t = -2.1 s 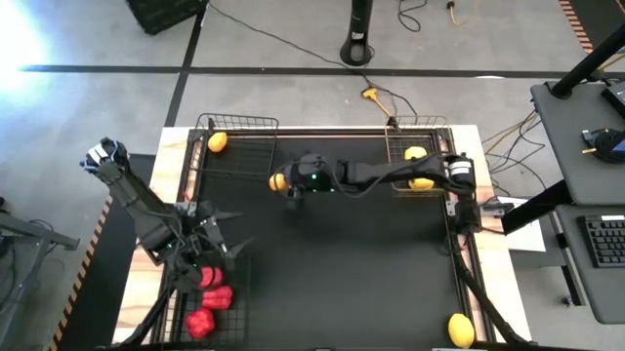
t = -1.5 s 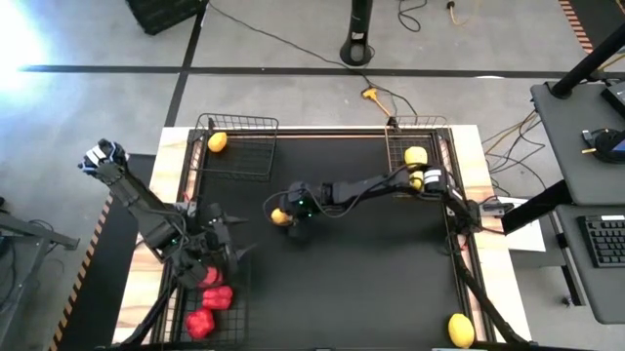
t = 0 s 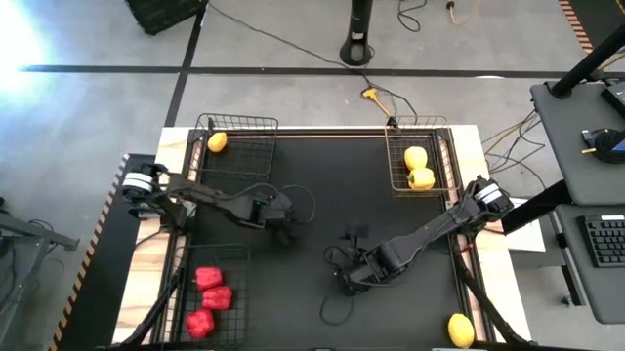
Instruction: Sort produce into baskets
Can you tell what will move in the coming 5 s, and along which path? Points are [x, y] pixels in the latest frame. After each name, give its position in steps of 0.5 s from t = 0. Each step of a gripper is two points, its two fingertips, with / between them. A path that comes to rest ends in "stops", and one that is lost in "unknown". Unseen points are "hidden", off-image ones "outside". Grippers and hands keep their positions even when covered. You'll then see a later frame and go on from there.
small orange-yellow lemon: hidden hidden hidden hidden [227, 141] [230, 138] [234, 144] [237, 151] stops
left gripper: [281, 212]/[282, 232] [277, 210]/[278, 227] [257, 173]/[262, 188] [234, 137]/[243, 149] [220, 139]/[233, 145] [222, 136]/[237, 141] [217, 133]/[238, 139] [216, 125]/[240, 136] [242, 154]/[254, 174] [274, 221]/[270, 248] [282, 240]/[277, 266]
right gripper: [340, 275]/[330, 252] [340, 273]/[330, 249] [341, 272]/[331, 249] [342, 272]/[332, 249] [342, 272]/[332, 249] [344, 272]/[334, 249] [346, 272]/[336, 249] [351, 277]/[340, 254] [375, 298]/[361, 276] [416, 323]/[398, 306] [444, 332]/[425, 316]

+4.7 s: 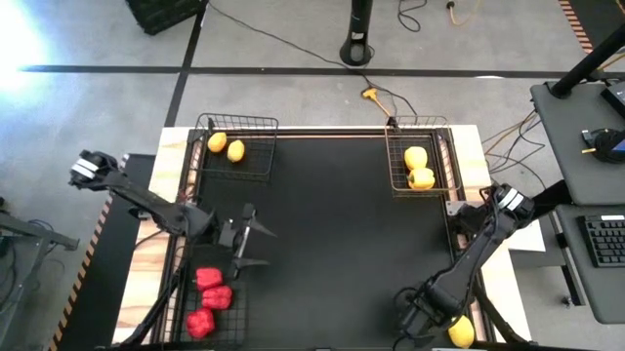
large yellow lemon: [461, 331] [460, 330] [457, 327] [453, 322] [448, 321] [444, 322] [432, 321] [378, 279] [324, 216] [318, 203] [320, 202]
left gripper: [277, 236]/[271, 263] [286, 241]/[280, 268] [295, 245]/[289, 271] [305, 251]/[298, 277] stops
right gripper: [432, 330]/[412, 314] [449, 333]/[431, 316] [450, 336]/[443, 312] [443, 333]/[451, 309] [438, 331]/[450, 307] [434, 331]/[448, 309] [422, 329]/[435, 309] [373, 288]/[378, 267] [325, 227]/[322, 206] [318, 214]/[316, 194] [320, 212]/[318, 192]

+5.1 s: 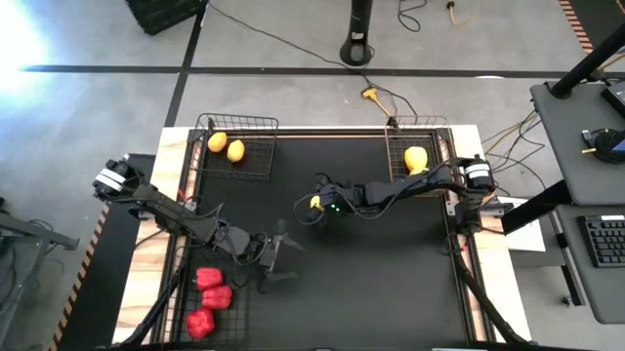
large yellow lemon: [320, 202] [320, 208] [315, 211] [310, 214] [306, 214] [305, 214] [304, 215] [304, 215] [307, 214] stops
left gripper: [307, 251]/[299, 276] [308, 249]/[300, 275] [308, 249]/[298, 274] [309, 250]/[297, 274] [289, 225]/[294, 253] [295, 211]/[298, 238] [294, 210]/[304, 231] [291, 213]/[312, 226] [293, 213]/[317, 223] [295, 211]/[319, 221] [296, 208]/[320, 219]
right gripper: [320, 213]/[318, 192] [320, 218]/[318, 197] [318, 223]/[315, 198] [316, 227]/[312, 200] [331, 228]/[325, 201] [356, 251]/[348, 226] [362, 266]/[355, 241] [362, 279]/[357, 253] stops

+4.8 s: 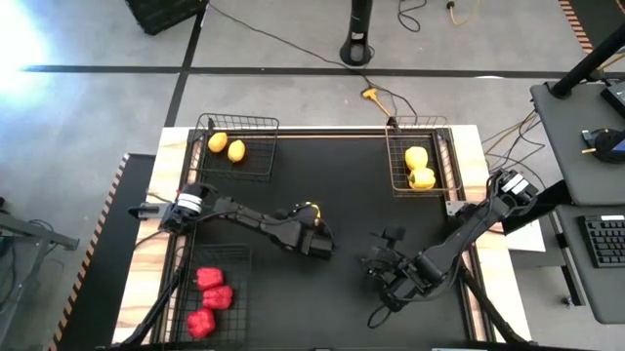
large yellow lemon: [310, 214] [310, 213] [310, 212] [310, 210] [308, 209] [306, 206] hidden [257, 149] [256, 159] [257, 165] [258, 166]
left gripper: [296, 209]/[320, 219] [297, 207]/[321, 218] [298, 206]/[321, 218] [299, 206]/[319, 217] [298, 204]/[317, 216] [296, 201]/[315, 213] [270, 166]/[286, 177] [249, 143]/[265, 154] [246, 151]/[267, 161] [248, 144]/[268, 158] [251, 183]/[256, 200]

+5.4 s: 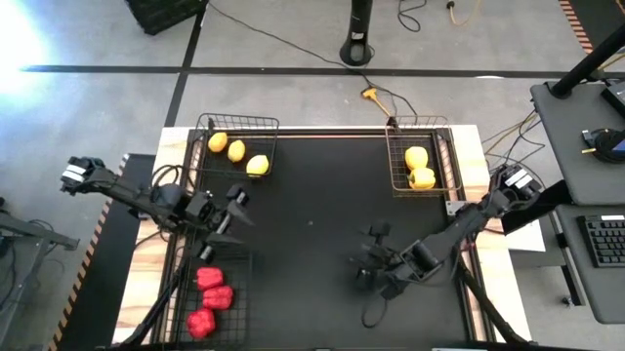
left gripper: [254, 224]/[244, 243] [247, 215]/[239, 232] [240, 205]/[234, 221] [232, 195]/[229, 211] [239, 195]/[237, 206] [242, 190]/[241, 194] [243, 194]/[243, 197] [245, 196]/[244, 199] stops
right gripper: [355, 277]/[352, 253] [364, 260]/[362, 236] [372, 243]/[372, 219] [380, 226]/[383, 202] [375, 196]/[379, 179] [376, 184]/[376, 179] [374, 186]/[374, 183] [374, 189]/[374, 186] [374, 191]/[374, 188] [374, 194]/[374, 191] [387, 196]/[387, 193]

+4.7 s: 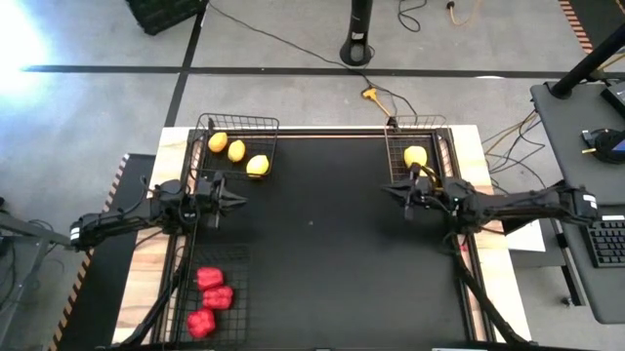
right gripper: [380, 189]/[380, 186] [392, 201]/[392, 198] [398, 211]/[398, 208] [405, 208]/[405, 205] [399, 213]/[399, 210] stops

